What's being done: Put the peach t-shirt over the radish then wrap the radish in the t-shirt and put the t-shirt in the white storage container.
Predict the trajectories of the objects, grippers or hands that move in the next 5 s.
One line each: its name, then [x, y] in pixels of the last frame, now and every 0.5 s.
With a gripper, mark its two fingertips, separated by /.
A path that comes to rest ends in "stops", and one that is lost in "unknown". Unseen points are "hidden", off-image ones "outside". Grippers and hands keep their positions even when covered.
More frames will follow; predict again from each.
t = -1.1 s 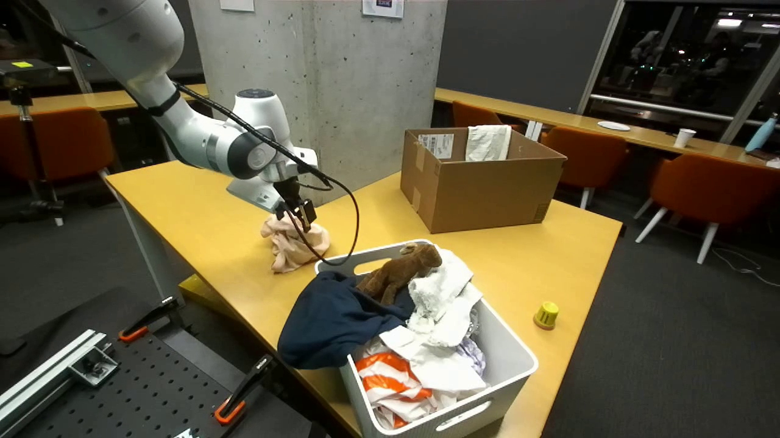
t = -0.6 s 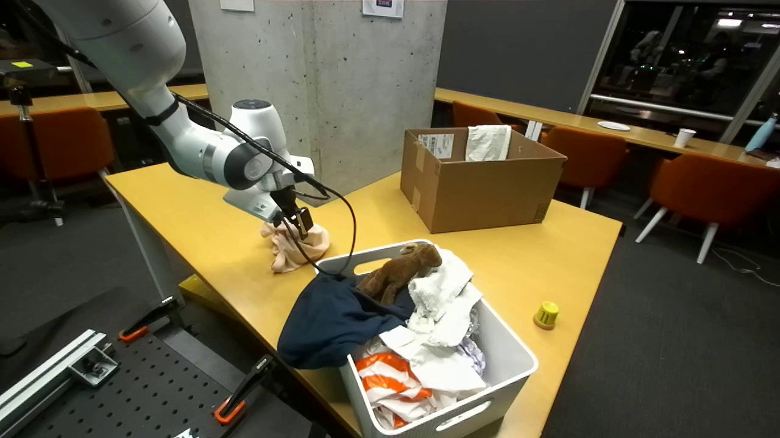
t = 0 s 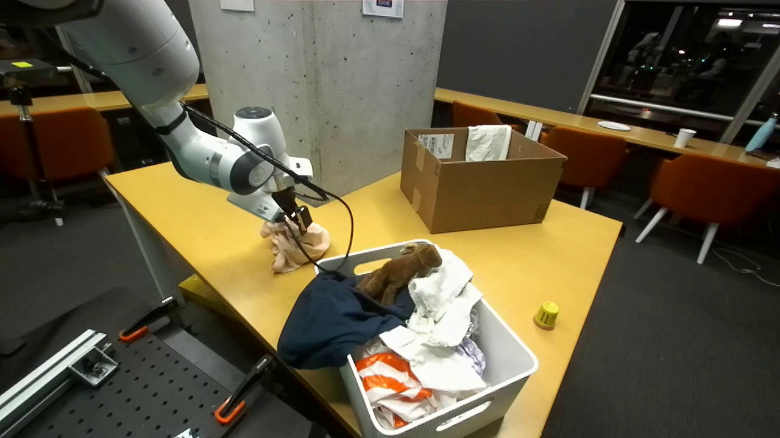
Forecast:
peach t-shirt: [294, 242] [295, 245] [296, 246] [300, 243] [310, 242] [342, 229] [378, 232] [376, 287] [374, 324] [383, 337] [393, 347]
gripper: [303, 232]/[278, 221] [310, 244]/[288, 232] [310, 253]/[288, 242] [307, 249]/[295, 243] [311, 242]/[305, 239] [336, 217]/[330, 214] [374, 222]/[367, 219] [381, 271]/[373, 266] [368, 326]/[360, 319] [379, 325]/[368, 315] [420, 301]/[389, 276]

